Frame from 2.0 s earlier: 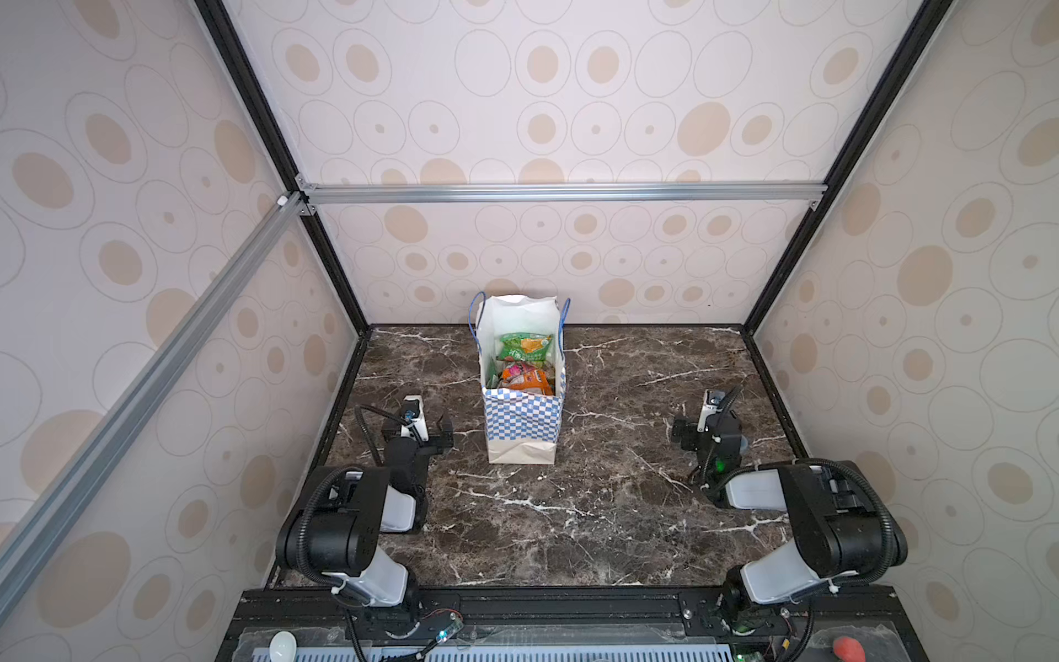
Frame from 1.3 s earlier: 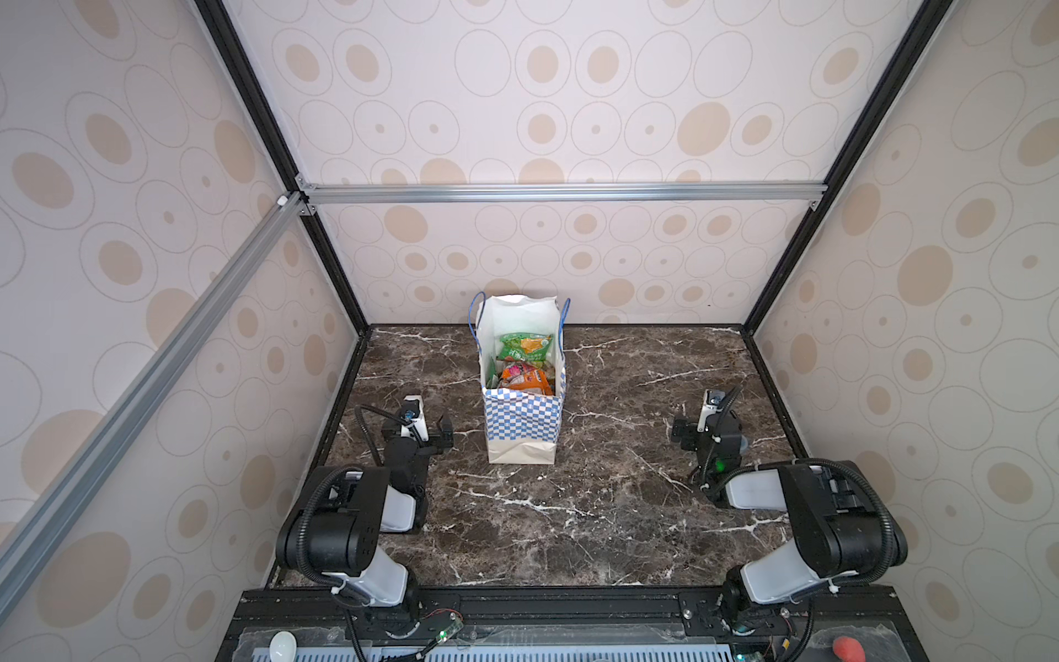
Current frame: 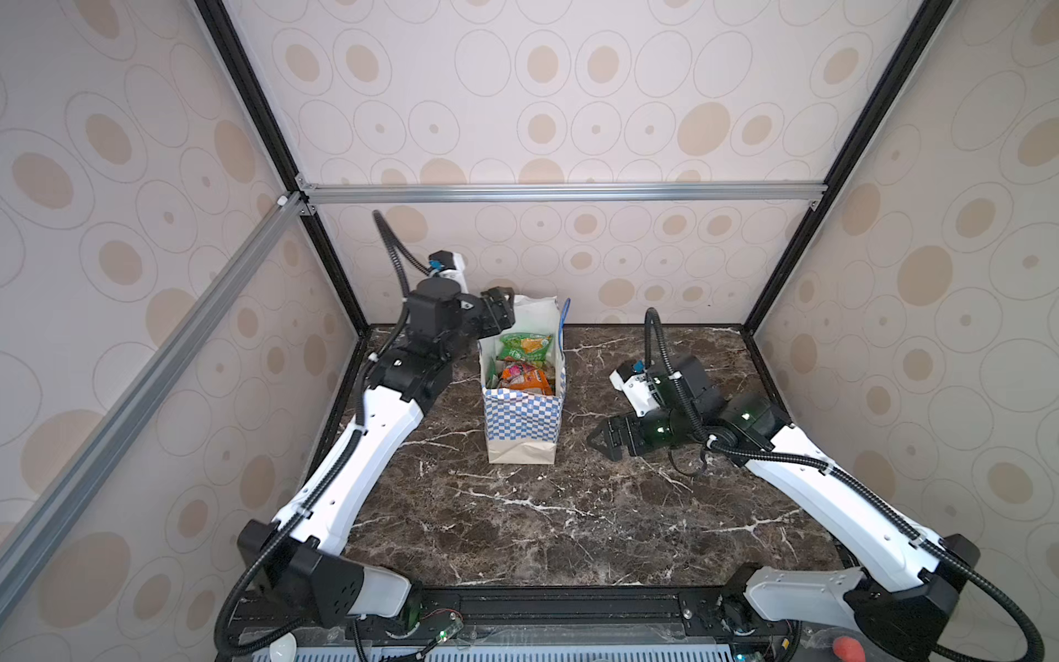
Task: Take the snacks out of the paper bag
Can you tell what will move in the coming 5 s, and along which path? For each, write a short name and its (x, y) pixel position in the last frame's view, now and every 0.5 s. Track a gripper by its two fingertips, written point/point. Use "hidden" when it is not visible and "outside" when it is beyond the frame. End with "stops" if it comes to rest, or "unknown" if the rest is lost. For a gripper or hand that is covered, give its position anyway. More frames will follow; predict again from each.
orange and white snack packet: (533, 382) (533, 382) (533, 382) hidden hidden (534, 387) (534, 385) (532, 369) (529, 338) (565, 323) (604, 355)
left gripper: (511, 293)/(513, 316) (525, 305)/(543, 307) (505, 278)/(523, 282) (510, 313)/(528, 316) (521, 362)/(539, 366) (528, 392)/(542, 396) (529, 386)/(538, 387) (531, 361)/(539, 362) (533, 323)/(542, 325) (576, 307)/(581, 312) (616, 340)/(621, 346)
right gripper: (587, 439)/(609, 458) (581, 445)/(604, 463) (584, 444)/(605, 463) (586, 444)/(608, 465) (589, 445)/(612, 466) (590, 445)/(614, 467) (592, 441)/(616, 463) (596, 429)/(618, 453) (598, 413)/(616, 439) (627, 404)/(641, 435) (652, 426)/(665, 459)

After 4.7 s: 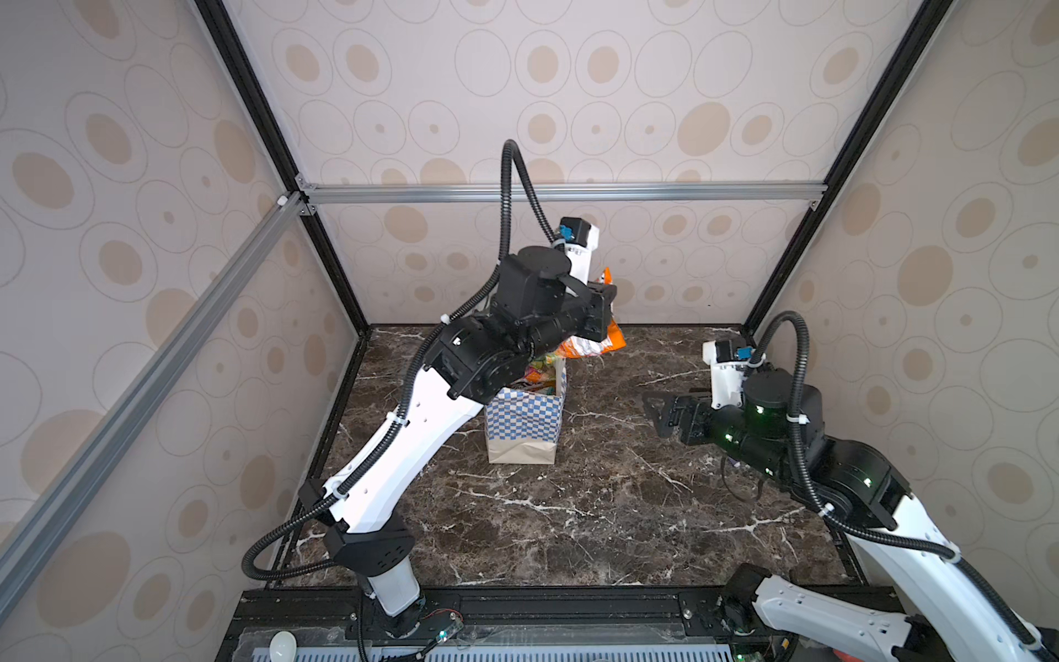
orange and white snack packet: (589, 321) (613, 377) (637, 434) (644, 437) stops
left gripper: (604, 306)/(607, 314) (625, 362)/(630, 367) (645, 419)/(652, 420) (646, 389)/(661, 398) (613, 327)/(603, 364) (511, 377)/(510, 408) (496, 402)/(495, 436) (487, 416)/(487, 453) (490, 415)/(489, 452) stops
right gripper: (645, 402)/(659, 435) (656, 442)/(668, 474) (667, 482)/(678, 513) (659, 462)/(673, 495) (614, 396)/(631, 428) (532, 345)/(542, 372) (513, 358)/(523, 378) (504, 373)/(516, 386) (508, 387)/(522, 395) (509, 392)/(520, 397) (511, 385)/(517, 389)

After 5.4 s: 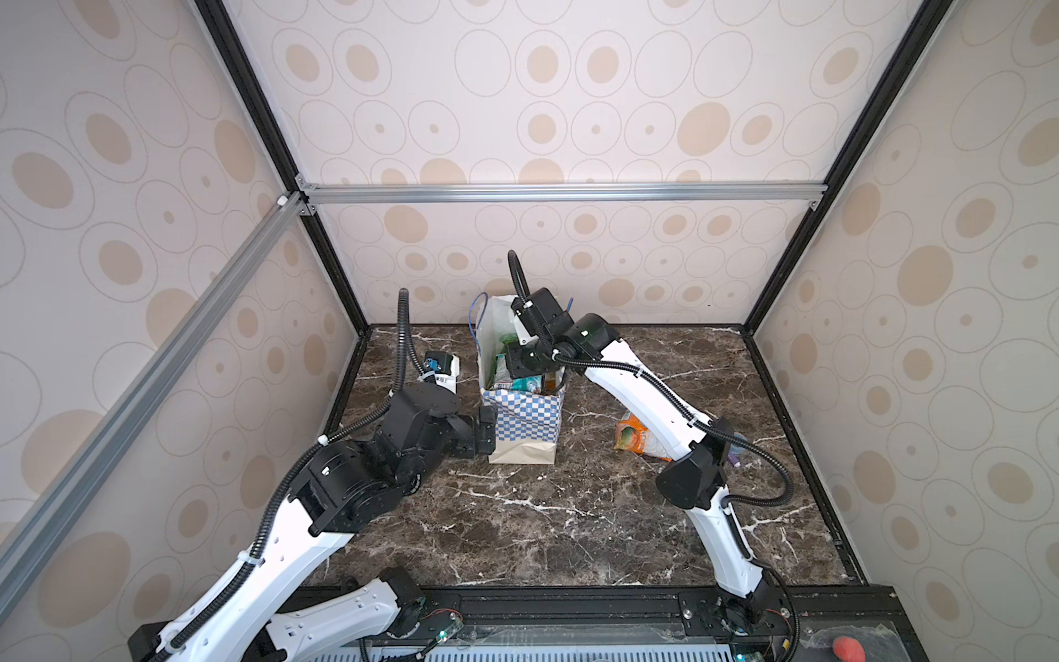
teal snack packet: (518, 377) (516, 367) (518, 329) (553, 370) (589, 410) (615, 447) (604, 473) stops
left gripper: (498, 410)/(496, 450) (500, 409)/(498, 449) (516, 402)/(506, 449) (548, 417)/(533, 458) (580, 432)/(559, 467) (603, 450)/(578, 481) (587, 482)/(563, 511) (582, 470)/(561, 503) (564, 434)/(549, 475) (528, 417)/(523, 458) (500, 410)/(500, 450)
right gripper: (510, 364)/(513, 371) (506, 356)/(510, 362) (515, 313)/(516, 321) (548, 354)/(549, 362) (581, 396)/(582, 403) (605, 433)/(607, 439) (594, 452)/(597, 460) (591, 430)/(601, 452) (599, 357)/(614, 386) (520, 326)/(533, 354) (500, 343)/(510, 366)

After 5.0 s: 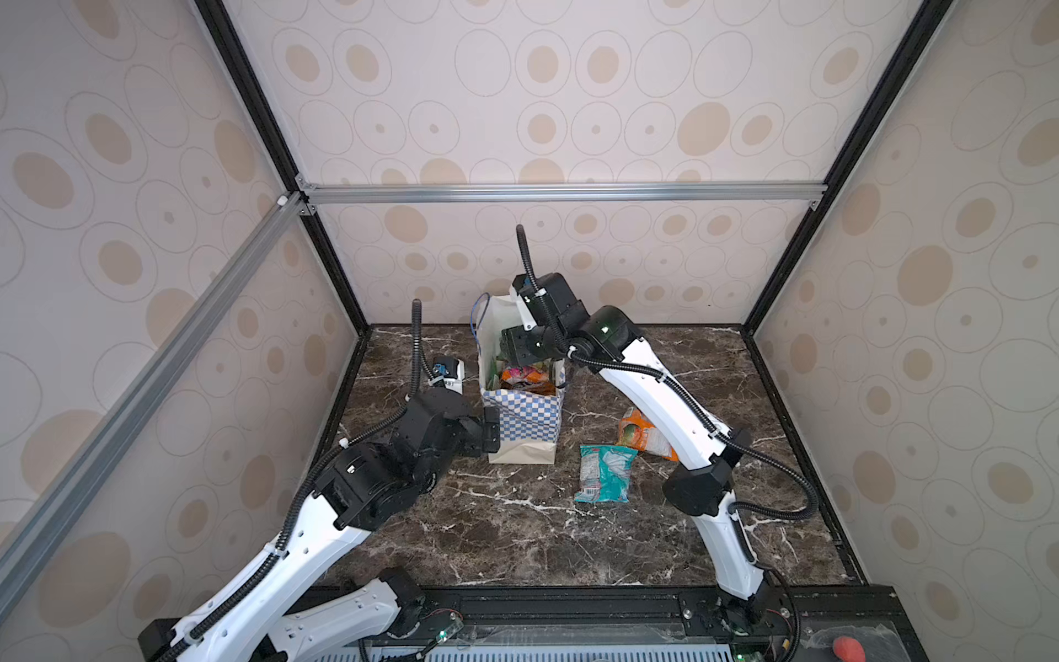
left gripper: (500, 410)/(500, 450) (496, 414)/(496, 453) (498, 415)/(498, 453) (499, 416)/(498, 454) (500, 417)/(498, 456) (500, 417)/(498, 457) (500, 417)/(498, 457) (512, 392)/(510, 430) (537, 341)/(545, 362) (544, 339)/(565, 341) (535, 361)/(556, 363)
right gripper: (500, 343)/(510, 366) (498, 371)/(510, 387) (503, 386)/(516, 397) (507, 394)/(519, 401) (510, 393)/(519, 398) (507, 378)/(514, 385) (503, 357)/(508, 368) (509, 344)/(517, 360) (556, 363)/(572, 389) (613, 417)/(639, 449) (611, 428)/(641, 462)

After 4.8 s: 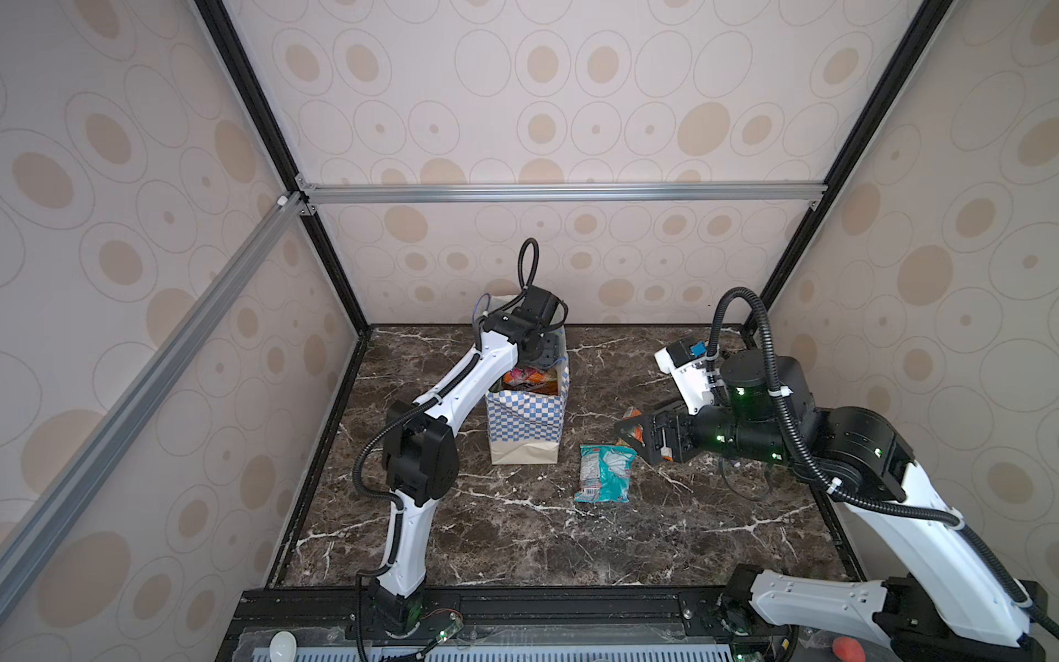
orange Fox's candy packet: (528, 379) (528, 379) (528, 379) (528, 379) (528, 379) (528, 379) (529, 382) (529, 382) (529, 382) (534, 374) (536, 357)
left gripper: (536, 366)/(556, 367) (534, 354)/(556, 356) (523, 322)/(545, 324) (511, 339)/(532, 340) (519, 363)/(540, 364) (523, 386)/(544, 388) (516, 392)/(536, 395) (511, 389)/(528, 392) (516, 387)/(523, 389) (520, 377)/(527, 379) (522, 357)/(529, 359)
right gripper: (614, 427)/(644, 462) (606, 429)/(637, 462) (601, 426)/(633, 460) (599, 425)/(632, 459) (602, 424)/(633, 458) (602, 424)/(634, 458) (601, 425)/(632, 458) (596, 424)/(627, 457) stops

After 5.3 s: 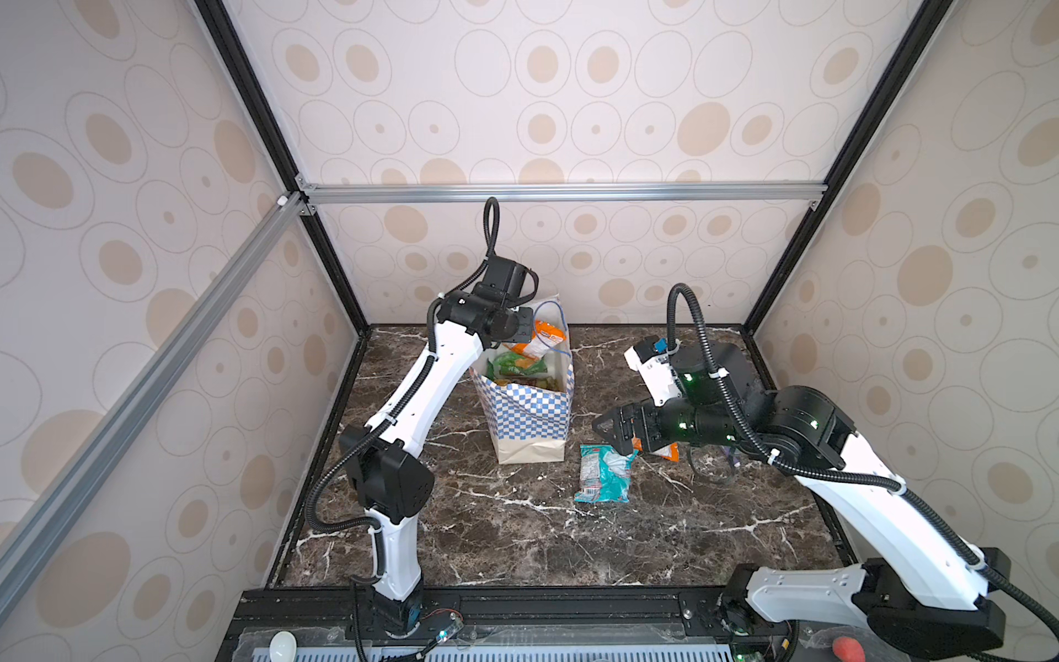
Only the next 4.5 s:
orange Fox's candy packet: (536, 339) (537, 314) (538, 288) (599, 308) (652, 364) (643, 386) (628, 390) stops
left gripper: (521, 338)/(528, 339) (518, 313)/(524, 317) (515, 288)/(520, 294) (573, 304)/(575, 312) (638, 360)/(640, 367) (632, 386)/(637, 391) (615, 398)/(625, 402) (624, 392)/(642, 394) (618, 349)/(638, 347) (549, 331)/(569, 332)
right gripper: (591, 422)/(620, 453) (591, 419)/(620, 450) (592, 416)/(620, 447) (631, 426)/(650, 463) (677, 462)/(691, 498) (689, 476)/(702, 510) (679, 472)/(692, 507) (668, 465)/(682, 502) (651, 449)/(667, 486) (615, 427)/(634, 461)

